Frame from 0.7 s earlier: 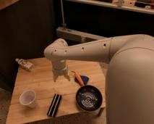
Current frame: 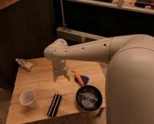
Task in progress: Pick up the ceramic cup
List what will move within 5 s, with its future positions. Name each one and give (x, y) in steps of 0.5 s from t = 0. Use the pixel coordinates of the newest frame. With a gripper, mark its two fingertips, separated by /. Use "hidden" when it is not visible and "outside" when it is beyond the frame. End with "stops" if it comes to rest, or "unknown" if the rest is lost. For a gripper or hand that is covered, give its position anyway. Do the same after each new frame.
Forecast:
robot's right gripper: (54, 81)/(69, 80) (54, 81)/(69, 80) (54, 81)/(69, 80) (54, 81)/(69, 80) (52, 82)/(67, 80) (46, 82)/(60, 81) (36, 88)/(50, 83) (35, 90)/(49, 85) (29, 97)/(43, 89) (28, 100)/(42, 91) (27, 97)/(39, 90)

